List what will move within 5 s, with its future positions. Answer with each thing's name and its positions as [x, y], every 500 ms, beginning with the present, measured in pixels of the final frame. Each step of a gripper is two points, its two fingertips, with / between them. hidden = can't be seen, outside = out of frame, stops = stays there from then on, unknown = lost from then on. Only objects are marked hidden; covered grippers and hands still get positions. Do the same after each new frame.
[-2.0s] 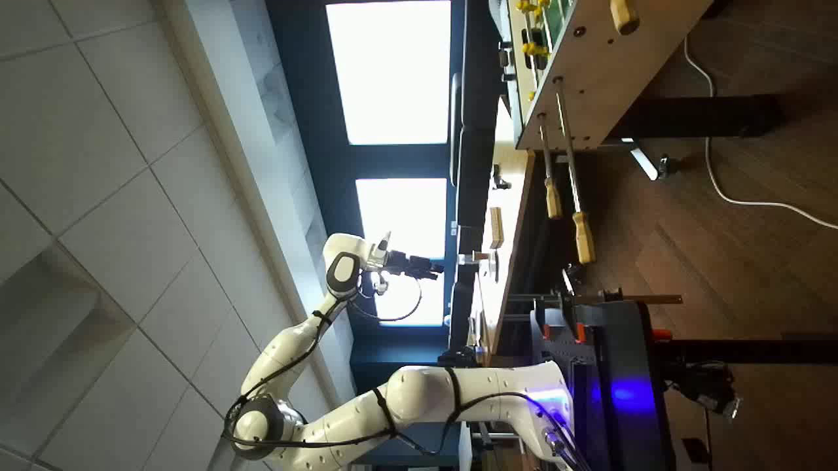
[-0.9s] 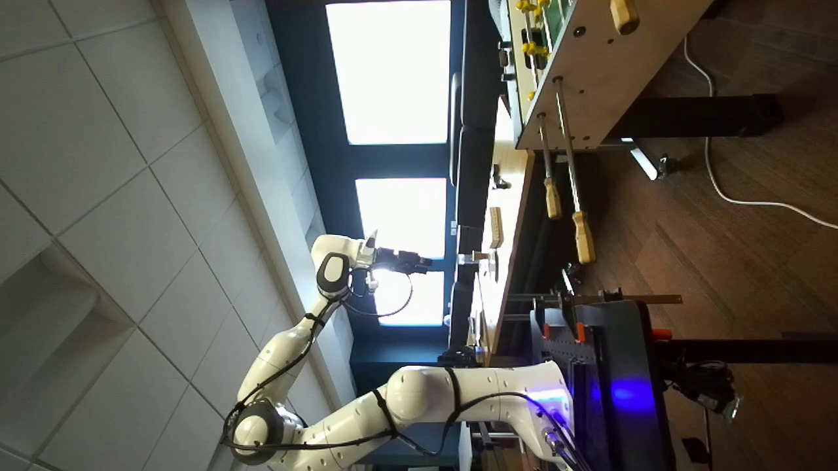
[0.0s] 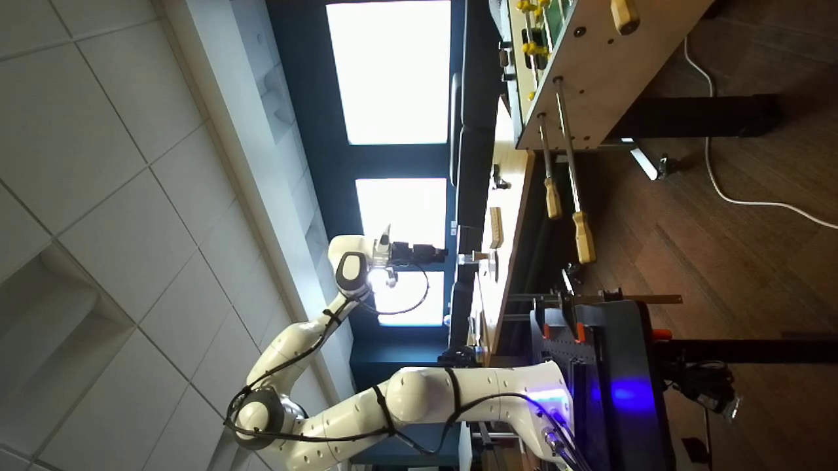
gripper: [447, 251]/[444, 258] [468, 247]/[463, 255] [479, 237]/[471, 250] [487, 226]/[480, 241] [500, 215]/[492, 229] [511, 210]/[503, 226] [517, 207]/[509, 224] [529, 204]/[520, 220] [537, 199]/[528, 216] [544, 198]/[535, 215] [553, 198]/[543, 214]

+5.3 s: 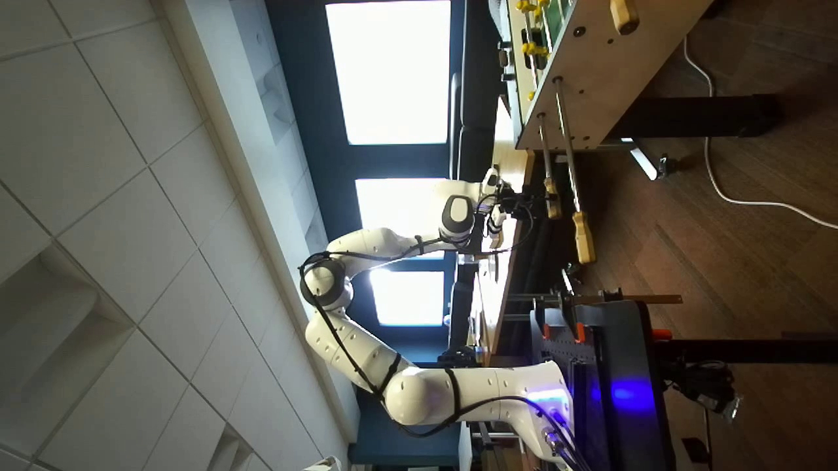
wooden foosball rod handle: [553, 199] [553, 199] [553, 199] [552, 196] [551, 193] [549, 183] [546, 162] [545, 150] stops
gripper: [556, 197]/[546, 214] [562, 200]/[552, 214] [563, 203]/[558, 210] [562, 202]/[557, 209] [561, 201]/[556, 208] [559, 188]/[555, 195] [556, 167]/[552, 174] [553, 149]/[550, 157] [553, 150]/[550, 158] [553, 150]/[550, 158] [511, 129]/[507, 146]

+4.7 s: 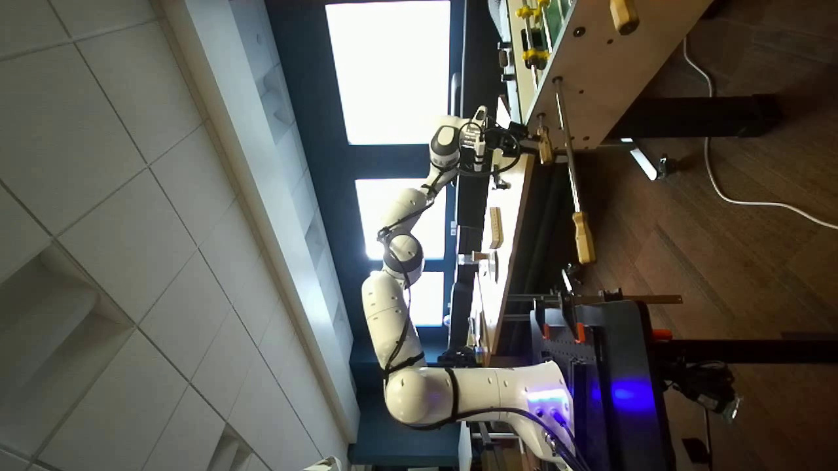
gripper: [539, 139]/[535, 151] [489, 127]/[485, 146] [449, 135]/[448, 153] [424, 147]/[423, 161] [416, 165]/[414, 178] [412, 187]/[411, 198] [413, 210]/[415, 222] [431, 253]/[430, 260] [447, 286]/[444, 293] [443, 295]/[437, 303] [462, 271]/[455, 283]

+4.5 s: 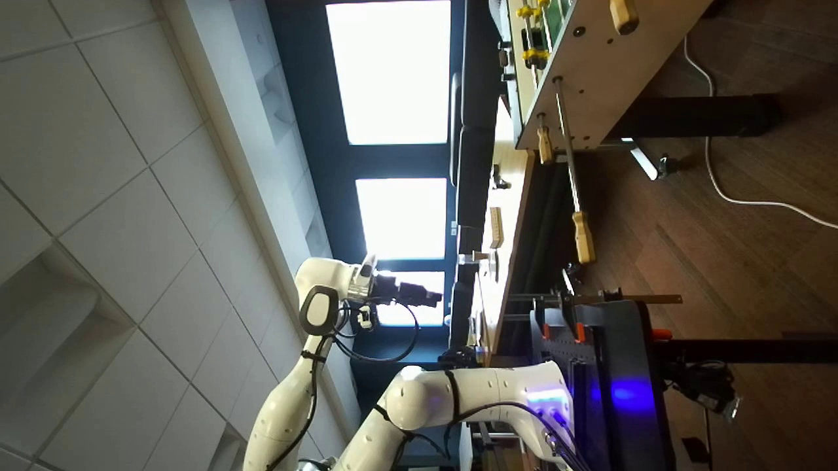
gripper: [442, 296]/[437, 303] [460, 273]/[454, 284] [487, 256]/[478, 268] [502, 252]/[492, 263] [514, 251]/[503, 262] [525, 253]/[513, 264] [533, 242]/[520, 254] [548, 231]/[534, 244] [563, 226]/[547, 238] [577, 227]/[559, 239] [588, 230]/[569, 241]

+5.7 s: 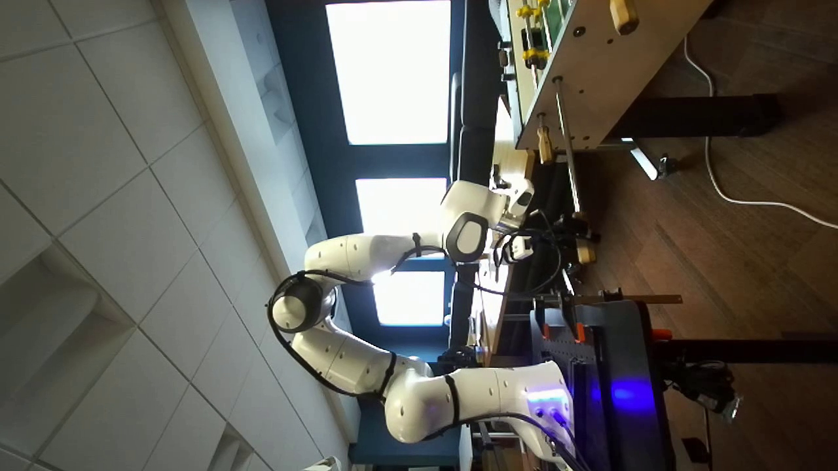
wooden foosball rod handle: [584, 238] [583, 237] [582, 233] [577, 217] [574, 187] [570, 164] [567, 143] [564, 128] [562, 114] stops
gripper: [599, 238]/[581, 247] [598, 243]/[589, 248] [595, 239]/[586, 244] [589, 218]/[581, 224] [584, 189]/[577, 196] [579, 163]/[573, 172] [576, 142]/[569, 151] [572, 125]/[567, 134] [569, 112]/[565, 121] [567, 110]/[562, 122] [528, 111]/[521, 133]

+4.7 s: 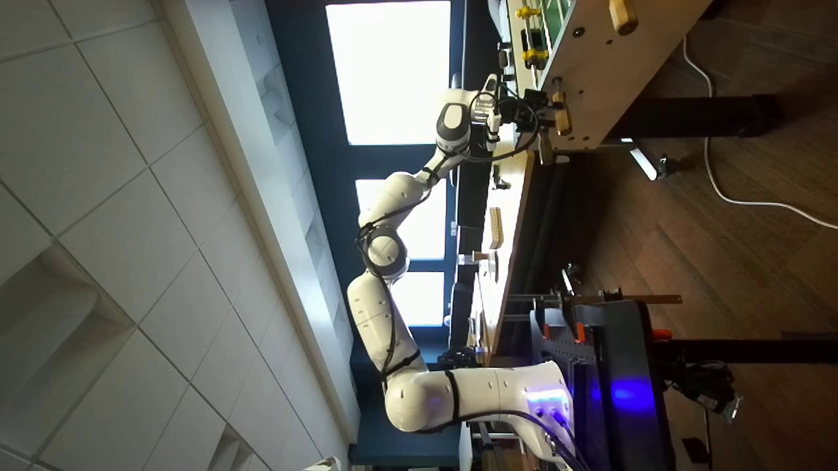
gripper: [561, 106]/[555, 123] [511, 115]/[505, 135] [464, 129]/[461, 146] [425, 146]/[424, 162] [413, 173]/[413, 188] [425, 180]/[424, 194] [447, 184]/[444, 197] [460, 185]/[456, 197] [474, 183]/[470, 195] [486, 175]/[481, 188] [496, 162]/[490, 175]

